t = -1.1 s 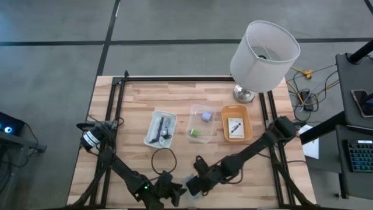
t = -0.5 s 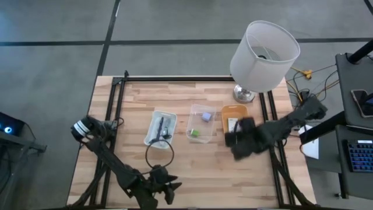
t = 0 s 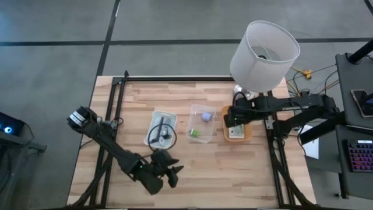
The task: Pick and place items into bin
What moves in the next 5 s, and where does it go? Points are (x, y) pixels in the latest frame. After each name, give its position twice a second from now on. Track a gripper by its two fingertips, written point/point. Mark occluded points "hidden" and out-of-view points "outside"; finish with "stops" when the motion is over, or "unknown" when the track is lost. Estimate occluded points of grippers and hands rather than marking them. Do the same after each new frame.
robot's left gripper: (179, 162)/(183, 167) (179, 156)/(182, 161) (178, 157)/(182, 161) (180, 156)/(183, 160) (193, 140)/(193, 146) (186, 114)/(185, 119) (154, 103)/(153, 107) (142, 117)/(137, 124) (139, 120)/(136, 127) (135, 120)/(132, 127) (139, 120)/(136, 126)
robot's right gripper: (236, 119)/(237, 119) (232, 122)/(233, 122) (233, 123)/(239, 121) (228, 121)/(234, 118) (222, 136)/(226, 131) (216, 120)/(218, 114) (236, 106)/(238, 103) (239, 120)/(235, 114) (244, 122)/(241, 115) (247, 125)/(244, 119) (243, 130)/(241, 123)

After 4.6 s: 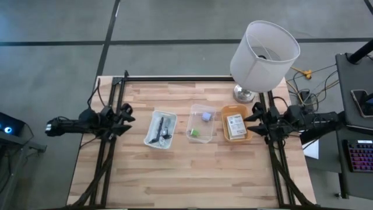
robot's left gripper: (136, 120)/(133, 126) (141, 122)/(138, 128) (148, 118)/(147, 123) (148, 127)/(146, 134) stops
robot's right gripper: (246, 127)/(243, 120) (241, 131)/(239, 124) (238, 132)/(236, 125) stops

